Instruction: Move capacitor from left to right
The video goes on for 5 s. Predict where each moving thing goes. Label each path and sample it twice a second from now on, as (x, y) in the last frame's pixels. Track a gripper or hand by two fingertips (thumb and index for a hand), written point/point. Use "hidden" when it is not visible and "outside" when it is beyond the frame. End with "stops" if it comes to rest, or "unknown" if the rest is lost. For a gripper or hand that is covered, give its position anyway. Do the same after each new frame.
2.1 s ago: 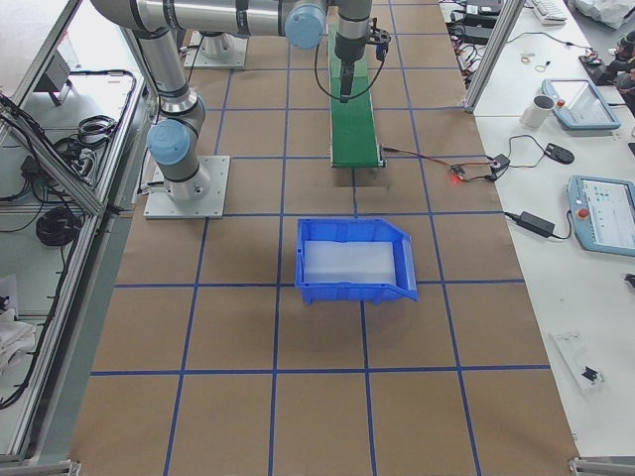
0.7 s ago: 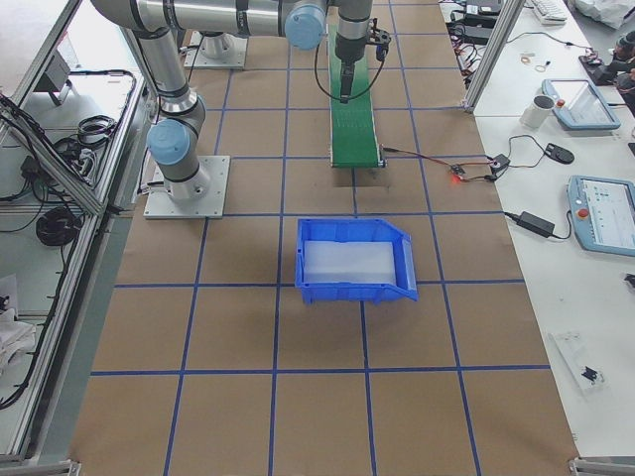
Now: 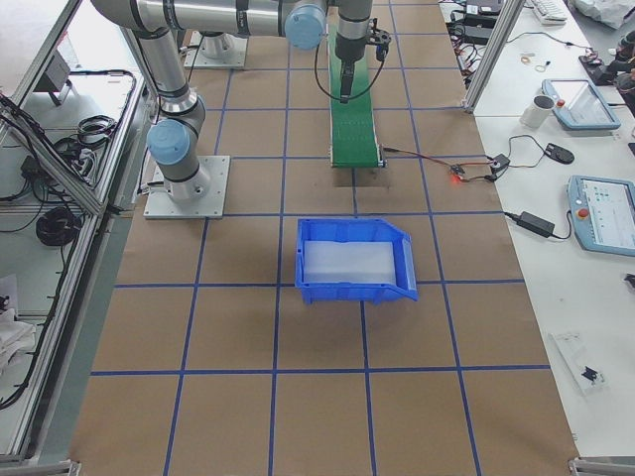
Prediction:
robot's left gripper: outside outside outside outside outside outside outside outside outside outside outside/(345, 4)

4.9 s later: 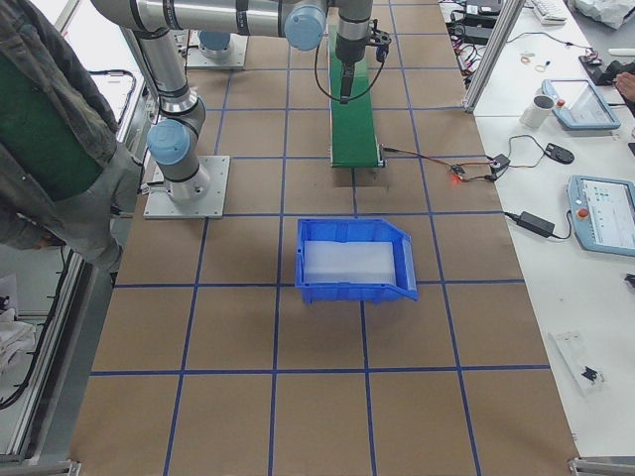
robot's left gripper: outside/(345, 2) (346, 8)/(348, 13) (355, 21)/(357, 25) (358, 25)/(360, 30) (349, 30)/(351, 35) (346, 33)/(347, 38) (350, 31)/(354, 39) (349, 25)/(354, 38) (355, 11)/(360, 24) outside/(361, 2) outside

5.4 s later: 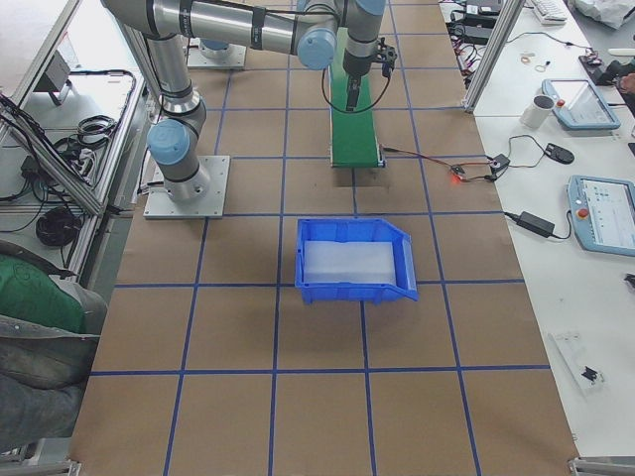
small dark capacitor: hidden hidden hidden hidden (356, 99) (356, 103) (357, 111) (357, 117) stops
person's left hand: outside outside outside (65, 255)/(71, 264) (123, 249)/(128, 258) (124, 248)/(129, 258) (81, 252)/(86, 261) (52, 255)/(58, 263) outside outside outside
robot's right gripper: (351, 90)/(349, 112) (356, 94)/(356, 116) (361, 101)/(364, 123) (359, 103)/(362, 124) (356, 96)/(360, 117) (357, 97)/(361, 118) (355, 103)/(359, 123) (356, 107)/(360, 128) (356, 110)/(360, 129) (356, 119)/(357, 127) (358, 117)/(359, 125)

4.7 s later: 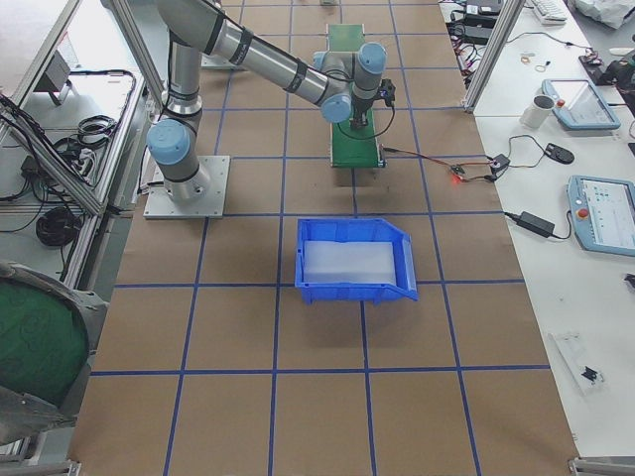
small dark capacitor: (358, 125) (360, 119) (363, 138) (363, 165) (354, 212) (354, 243) (359, 258) (362, 260) (365, 262) (367, 266) (367, 268)
robot's right gripper: (356, 120)/(357, 128) (359, 115)/(361, 123) (364, 129)/(365, 136) (363, 161)/(364, 169) (348, 210)/(350, 220) (352, 245)/(354, 255) (358, 255)/(360, 265) (358, 253)/(360, 263) (367, 248)/(369, 259) (374, 228)/(380, 255) (364, 190)/(368, 218)

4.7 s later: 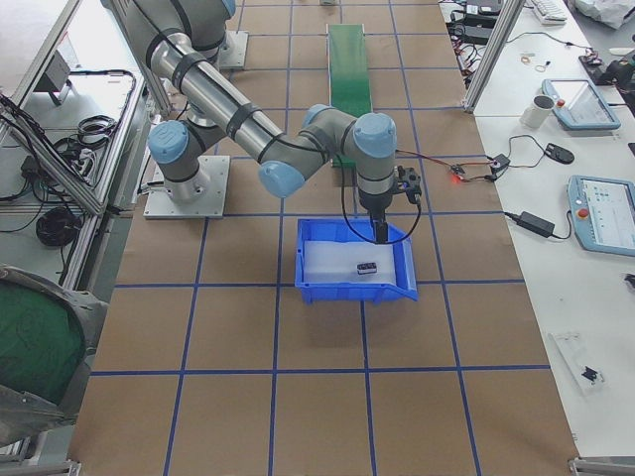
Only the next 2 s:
robot's right gripper: (374, 217)/(380, 245) (362, 170)/(363, 198) (358, 112)/(355, 135) (352, 77)/(347, 97) (350, 68)/(345, 89)

